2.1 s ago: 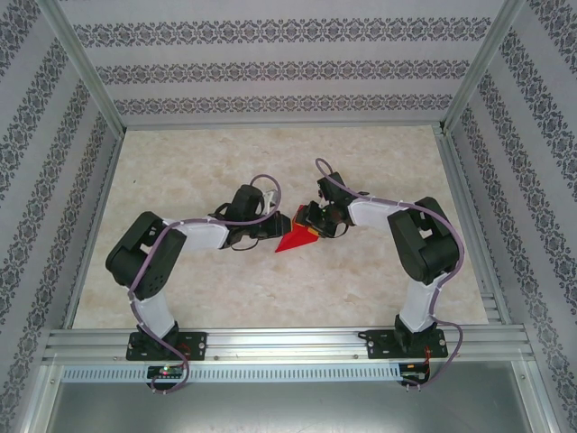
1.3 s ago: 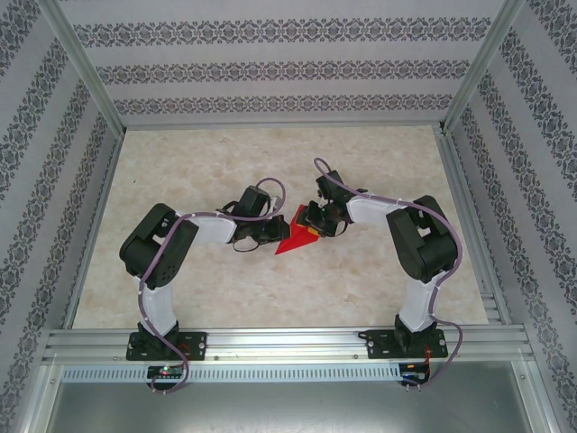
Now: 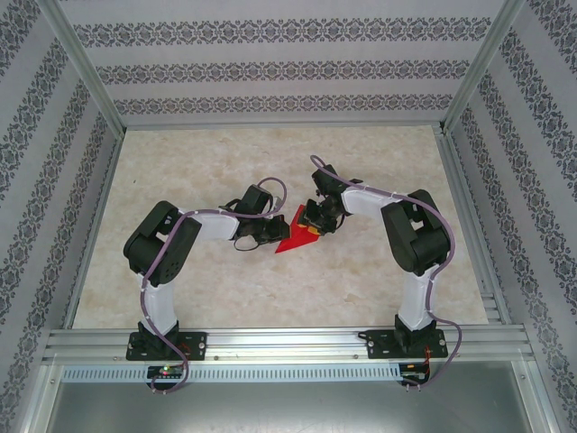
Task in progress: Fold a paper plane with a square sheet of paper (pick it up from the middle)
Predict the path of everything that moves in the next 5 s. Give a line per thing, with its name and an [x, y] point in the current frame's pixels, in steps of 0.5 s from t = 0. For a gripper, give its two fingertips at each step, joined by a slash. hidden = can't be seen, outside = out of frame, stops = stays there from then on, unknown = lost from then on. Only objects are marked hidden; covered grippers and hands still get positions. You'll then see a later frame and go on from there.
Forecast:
robot's right gripper: [302, 229]/[310, 233] [301, 226]/[309, 231] [296, 212]/[302, 215] [294, 228]/[294, 228] [303, 228]/[303, 228] [313, 213]/[313, 213] [297, 227]/[297, 227] [325, 211]/[325, 211] [311, 210]/[311, 210] [302, 224]/[302, 224] [302, 224]/[302, 224]

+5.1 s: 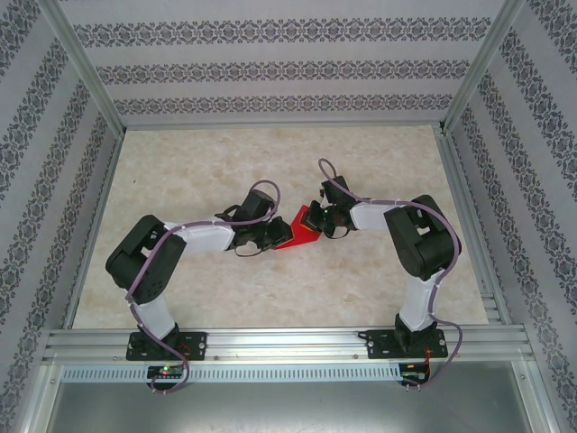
robot's left gripper: [288, 239]/[291, 237] [286, 240]/[289, 238] [283, 243]/[285, 241] [277, 247]/[280, 245] [278, 243]/[279, 242] [296, 231]/[296, 231] [293, 238]/[293, 238] [284, 244]/[285, 244] [284, 239]/[284, 238] [284, 242]/[285, 242] [276, 246]/[277, 246]

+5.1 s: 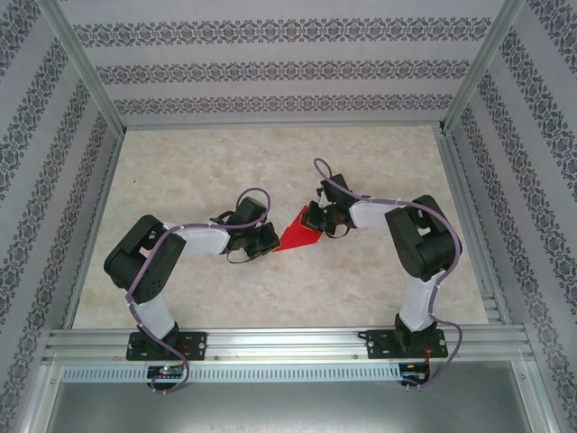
red folded paper: [304, 228] [303, 230] [303, 230] [303, 230] [302, 230] [302, 230] [302, 230] [302, 229] [299, 218] [292, 192] [288, 187]
robot's left gripper: [276, 246]/[277, 246] [276, 246]/[277, 246] [276, 247]/[277, 246] [276, 247]/[277, 246] [275, 236]/[287, 230] [237, 209]/[268, 203] [220, 215]/[248, 204] [217, 219]/[244, 205] [230, 219]/[254, 205] [260, 208]/[271, 195] [275, 201]/[278, 196]
robot's right gripper: [301, 225]/[301, 225] [285, 233]/[285, 233] [290, 233]/[290, 233] [323, 213]/[323, 214] [328, 207]/[335, 212] [307, 224]/[315, 231] [303, 225]/[309, 232] [295, 220]/[300, 224] [293, 216]/[293, 216] [288, 183]/[288, 184] [279, 185]/[280, 186]

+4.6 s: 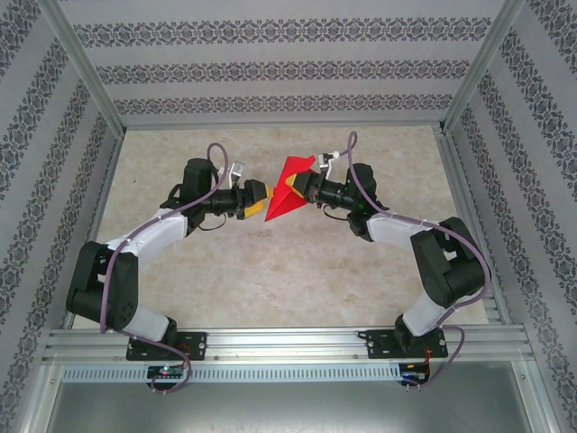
red folded paper: [290, 187] [288, 188] [285, 189] [246, 183] [245, 205] [257, 217] [257, 217] [257, 218] [262, 221] [280, 225] [281, 225]
robot's left gripper: [263, 206]/[272, 195] [276, 200]/[278, 196] [276, 197]/[276, 197] [243, 195]/[244, 195] [239, 208]/[240, 208] [262, 221]/[275, 225] [220, 204]/[240, 199] [197, 218]/[218, 207] [200, 218]/[223, 205] [217, 231]/[235, 217] [234, 232]/[250, 219]
robot's right gripper: [286, 182]/[286, 183] [279, 185]/[280, 186] [296, 177]/[299, 185] [333, 192]/[353, 204] [350, 199]/[372, 212] [352, 203]/[372, 215] [281, 215]/[295, 218] [249, 223]/[261, 225] [264, 235]/[276, 234] [281, 230]/[292, 230] [281, 229]/[289, 232]

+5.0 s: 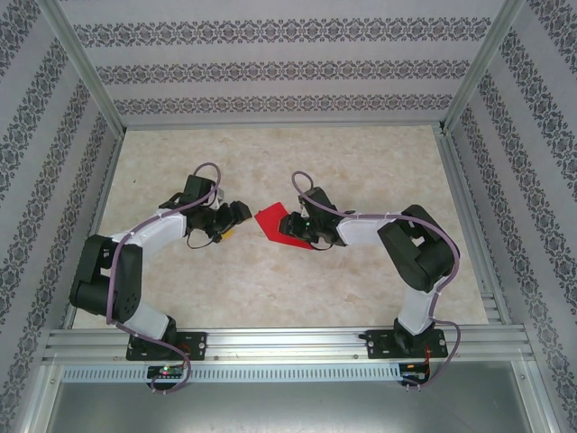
red folded paper: [281, 225] [282, 225] [283, 224] [284, 224] [285, 223] [286, 222] [287, 221] [288, 220] stops
robot's left gripper: [234, 232]/[250, 219] [254, 240]/[269, 227] [265, 243]/[276, 233] [265, 241]/[276, 231] [265, 242]/[276, 232] [271, 242]/[281, 231] [274, 240]/[283, 229] [278, 234]/[284, 226] [283, 228]/[285, 225] stops
robot's right gripper: [281, 229]/[289, 232] [285, 224]/[291, 229] [287, 224]/[293, 229] [286, 219]/[293, 220] [291, 230]/[299, 231] [295, 227]/[302, 230] [296, 225]/[303, 229] [296, 225]/[303, 230] [296, 226]/[306, 231] [294, 228]/[309, 224] [290, 239]/[301, 230]

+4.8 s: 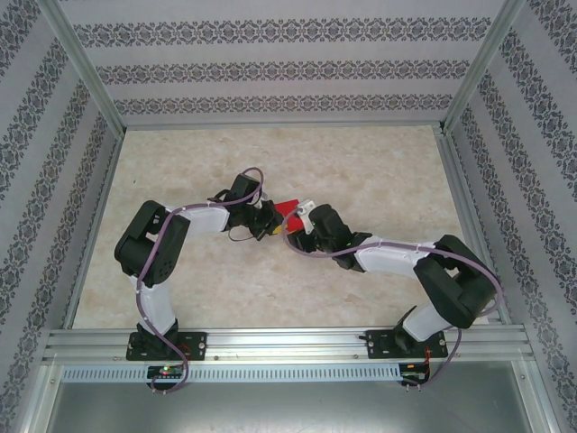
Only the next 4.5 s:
robot's left gripper: [285, 227]/[286, 226] [285, 226]/[285, 226] [284, 227]/[284, 226] [267, 217]/[277, 205] [265, 228]/[273, 218] [273, 225]/[279, 218] [277, 228]/[283, 221] [281, 227]/[286, 221] stops
robot's right gripper: [291, 235]/[304, 227] [291, 238]/[300, 229] [292, 234]/[295, 231] [296, 229]/[297, 229] [292, 229]/[292, 229] [291, 236]/[291, 236] [293, 237]/[293, 237] [291, 234]/[291, 234] [290, 236]/[292, 237] [290, 235]/[296, 235]

